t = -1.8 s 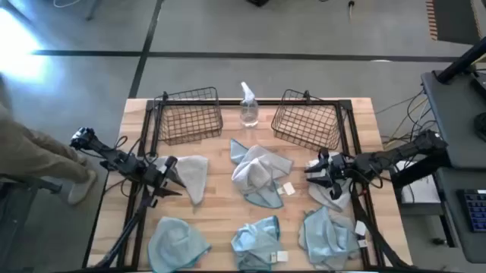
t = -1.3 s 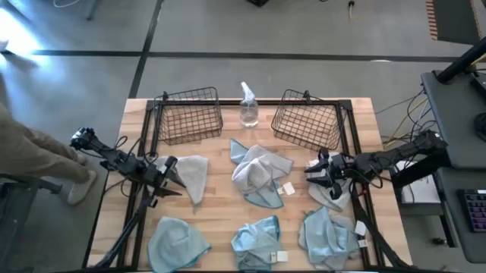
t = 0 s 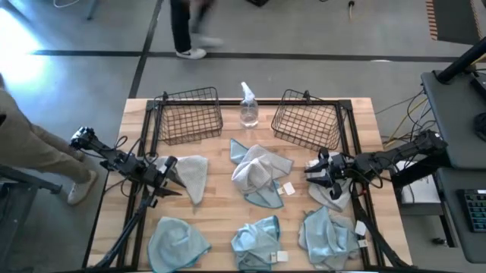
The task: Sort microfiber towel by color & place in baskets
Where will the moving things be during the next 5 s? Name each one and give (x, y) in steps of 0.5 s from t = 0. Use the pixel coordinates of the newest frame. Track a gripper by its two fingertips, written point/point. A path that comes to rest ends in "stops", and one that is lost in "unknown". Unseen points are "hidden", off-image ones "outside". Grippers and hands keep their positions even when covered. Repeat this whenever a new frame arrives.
robot's left gripper: (185, 189)/(182, 195) (185, 189)/(182, 195) (185, 189)/(182, 195) (185, 189)/(182, 195) (188, 180)/(186, 187) (177, 136)/(180, 141) (177, 138)/(179, 142) (171, 135)/(171, 139) (155, 121)/(155, 127) (160, 116)/(160, 123) (164, 115)/(165, 124)
robot's right gripper: (303, 181)/(302, 174) (303, 180)/(302, 174) (303, 178)/(302, 172) (303, 175)/(301, 171) (302, 163)/(302, 159) (306, 149)/(307, 146) (306, 149)/(307, 146) (305, 150)/(306, 147) (312, 141)/(314, 137) (325, 130)/(327, 124) (322, 136)/(324, 129)

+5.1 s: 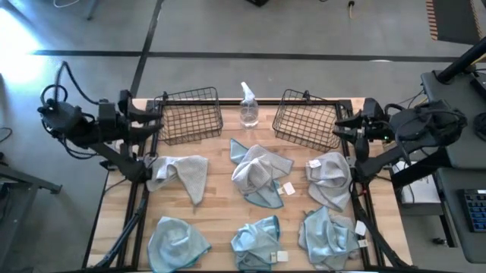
robot's left gripper: (165, 117)/(166, 126) (182, 137)/(183, 144) (195, 141)/(197, 148) (203, 140)/(205, 146) (207, 137)/(209, 144) stops
robot's right gripper: (322, 137)/(324, 130) (326, 143)/(329, 136) (325, 145)/(329, 138) (325, 152)/(329, 147) (338, 176)/(343, 171) (339, 178)/(344, 173) (328, 183)/(332, 179) (322, 186)/(326, 182) (322, 186)/(326, 182) (322, 186)/(325, 183) (322, 185)/(322, 185)

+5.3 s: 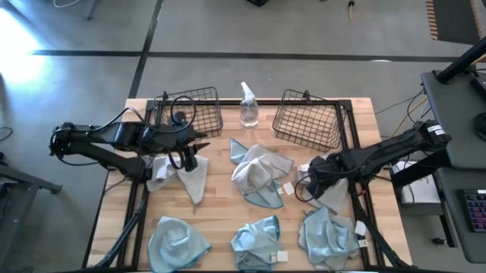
gray microfiber towel: (323, 183) (313, 180) (304, 151) (313, 118) (322, 102) (324, 93) (315, 111) (309, 126) stops
robot's left gripper: (207, 136)/(209, 142) (207, 136)/(209, 142) (207, 136)/(209, 142) (206, 133)/(208, 139) (206, 132)/(208, 138) (206, 132)/(208, 138) (206, 132)/(208, 138) (206, 132)/(208, 138) (206, 132)/(208, 139) (198, 132)/(200, 139) (186, 130)/(188, 136)
robot's right gripper: (319, 185)/(319, 184) (314, 169)/(315, 168) (315, 122)/(316, 121) (335, 85)/(336, 85) (344, 68)/(345, 68) (340, 69)/(340, 69) (338, 70)/(342, 69) (324, 85)/(329, 83) (300, 128)/(302, 126) (280, 140)/(283, 137) (270, 139)/(273, 137)

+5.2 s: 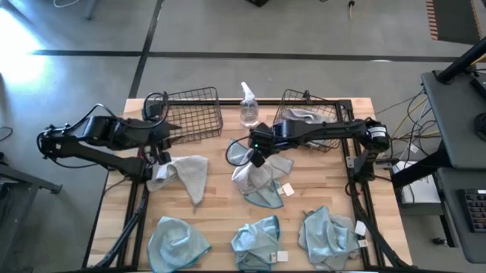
gray microfiber towel: (259, 168) (259, 168) (259, 168) (259, 168) (259, 168) (259, 162) (261, 146) (268, 129) (279, 115) (298, 105) (304, 108)
robot's left gripper: (181, 128)/(182, 134) (172, 124)/(174, 131) (174, 123)/(176, 129) (174, 123)/(176, 129) (174, 122)/(176, 129) (174, 122)/(176, 129) (173, 122)/(175, 129) (174, 118)/(176, 125) (177, 109)/(180, 116) (187, 107)/(190, 114) (187, 106)/(191, 113)
robot's right gripper: (261, 149)/(263, 147) (254, 166)/(257, 162) (260, 172)/(263, 166) (261, 171)/(262, 169) (260, 169)/(260, 169) (257, 146)/(257, 146) (261, 116)/(261, 116) (278, 93)/(278, 93) (305, 71)/(305, 71) (325, 58)/(325, 58) (321, 66)/(321, 66)

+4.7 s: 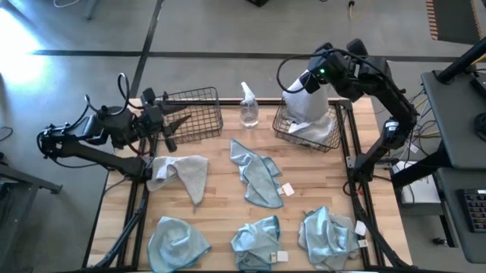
gray microfiber towel: (305, 101) (303, 112) (303, 121) (306, 124) stops
robot's left gripper: (188, 107)/(191, 114) (187, 106)/(191, 113) (187, 106)/(191, 113) (187, 106)/(191, 113) (187, 108)/(190, 115) (179, 115)/(182, 122) (169, 121)/(170, 128) (163, 121)/(164, 128) stops
robot's right gripper: (323, 58)/(323, 58) (321, 76)/(321, 75) (325, 95)/(325, 95) (323, 97)/(326, 95) (312, 122)/(314, 120) (291, 148)/(294, 146) (270, 172)/(272, 170) (266, 181)/(269, 177) (262, 183)/(267, 177) (256, 183)/(260, 176) (256, 184)/(260, 178)

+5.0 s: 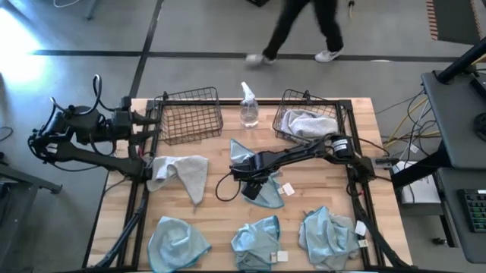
blue microfiber towel: (257, 175) (257, 175) (254, 175) (247, 173) (232, 158) (213, 144) (198, 133) stops
robot's left gripper: (161, 123)/(162, 130) (161, 123)/(162, 130) (161, 123)/(162, 130) (161, 123)/(162, 131) (161, 123)/(162, 130) (169, 120)/(170, 128) (181, 122)/(183, 129) (186, 120)/(188, 127) (191, 117)/(193, 124) (191, 120)/(191, 120) (190, 120)/(190, 120)
robot's right gripper: (256, 184)/(260, 178) (255, 184)/(258, 179) (253, 181)/(253, 180) (246, 176)/(246, 176) (228, 150)/(228, 150) (220, 129)/(220, 129) (203, 118)/(203, 118) (199, 118)/(199, 118) stops

